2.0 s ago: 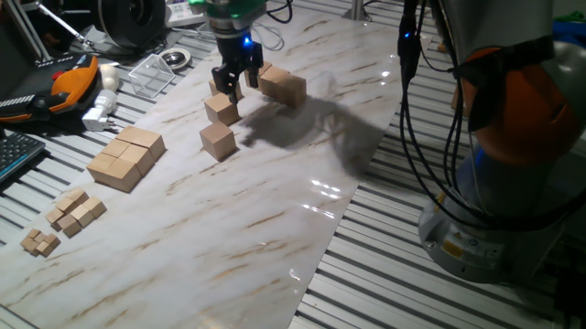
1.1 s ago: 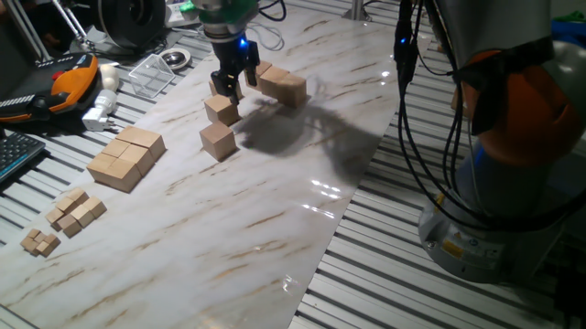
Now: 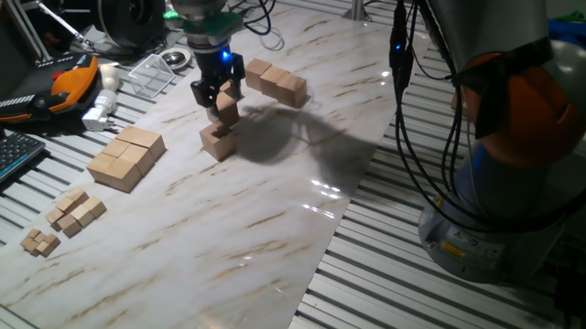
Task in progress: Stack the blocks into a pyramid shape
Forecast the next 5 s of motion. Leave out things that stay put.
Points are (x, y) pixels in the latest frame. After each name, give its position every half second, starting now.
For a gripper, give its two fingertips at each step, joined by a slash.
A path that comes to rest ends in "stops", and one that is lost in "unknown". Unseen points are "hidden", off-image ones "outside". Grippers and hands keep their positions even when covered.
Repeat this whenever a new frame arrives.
gripper: (215, 113)/(235, 98) (214, 117)/(234, 102) (216, 117)/(234, 101) (215, 117)/(234, 101) (208, 122)/(229, 107) (206, 127)/(228, 114) (208, 127)/(228, 112) (208, 127)/(228, 113) (202, 131)/(224, 116) (201, 137)/(223, 122) (201, 138)/(223, 123)

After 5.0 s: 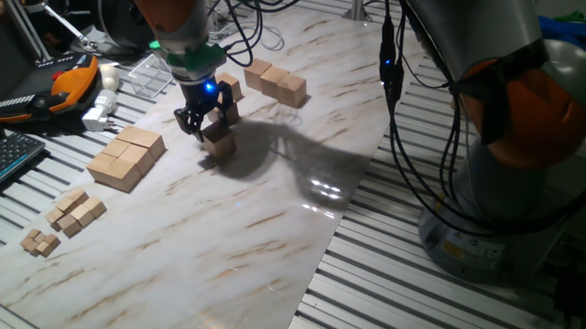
wooden cube: (218, 141) (218, 139) (220, 128) (228, 104) (236, 81) (243, 71) (246, 68) (247, 68) (247, 64) (252, 51) (257, 52)
gripper: (200, 138)/(222, 123) (205, 141)/(224, 127) (207, 132)/(223, 119) (216, 108)/(232, 95) (224, 83)/(238, 71) (233, 71)/(247, 58) (237, 68)/(251, 55) (238, 67)/(252, 54) (238, 67)/(252, 54) (239, 50)/(252, 38) (251, 47)/(264, 35)

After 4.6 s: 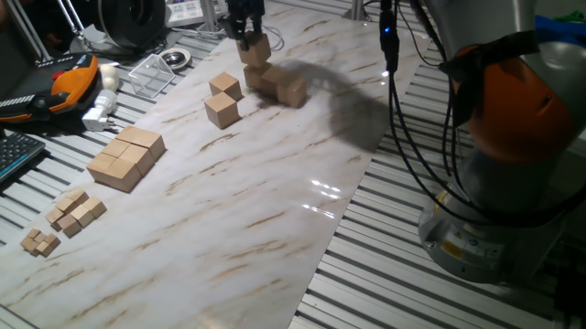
wooden cube: (254, 48) (258, 53) (263, 58) stops
gripper: (244, 49)/(256, 37) (251, 50)/(264, 38) (255, 58)/(266, 45) (257, 60)/(268, 48) (257, 61)/(268, 48) (257, 61)/(268, 49) (256, 61)/(268, 48) (251, 56)/(268, 38) (237, 47)/(259, 29) (225, 58)/(251, 43) (220, 76)/(247, 63)

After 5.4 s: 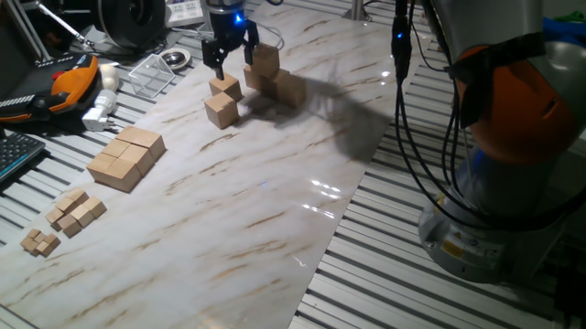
wooden cube: (222, 111) (222, 111) (222, 111) (222, 110) (224, 110) (226, 109) (240, 94) (247, 79) (246, 77) (247, 78) (256, 73)
gripper: (221, 77)/(247, 64) (222, 79)/(246, 61) (209, 92)/(236, 76) (209, 108)/(234, 90) (208, 113)/(232, 95) (213, 112)/(230, 100) (231, 98)/(247, 85) (239, 78)/(255, 65) (238, 79)/(253, 67) (238, 80)/(253, 67) (242, 78)/(258, 65)

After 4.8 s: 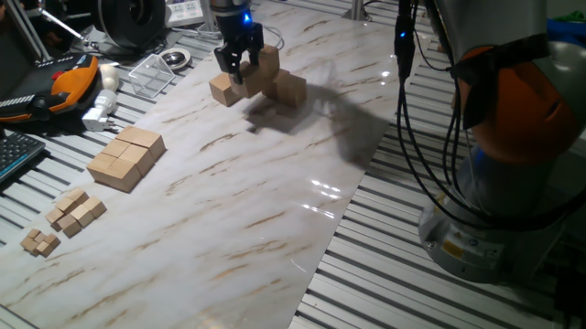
wooden cube: (248, 80) (268, 63) (275, 58) (281, 54) (279, 56) (278, 62) (283, 67) stops
gripper: (238, 81)/(254, 69) (257, 65)/(272, 51) (274, 57)/(286, 43) (276, 54)/(288, 40) (274, 58)/(285, 44) (274, 65)/(285, 52) (278, 69)/(288, 56) (280, 71)/(290, 58) (280, 72)/(290, 58) (278, 72)/(290, 58) (272, 68)/(289, 49)

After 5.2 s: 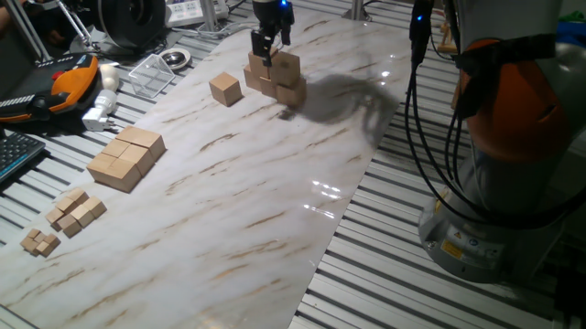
wooden cube: (225, 90) (225, 90) (225, 90) (225, 90) (225, 90) (225, 90) (225, 90) (225, 90) (225, 90) (227, 87) (239, 78)
gripper: (268, 65)/(286, 46) (248, 59)/(270, 40) (228, 61)/(250, 44) (223, 66)/(246, 51) (224, 67)/(246, 51) (221, 69)/(244, 52) (210, 82)/(232, 66) (209, 90)/(232, 74) (211, 92)/(230, 78) (215, 88)/(229, 78) (231, 71)/(246, 61)

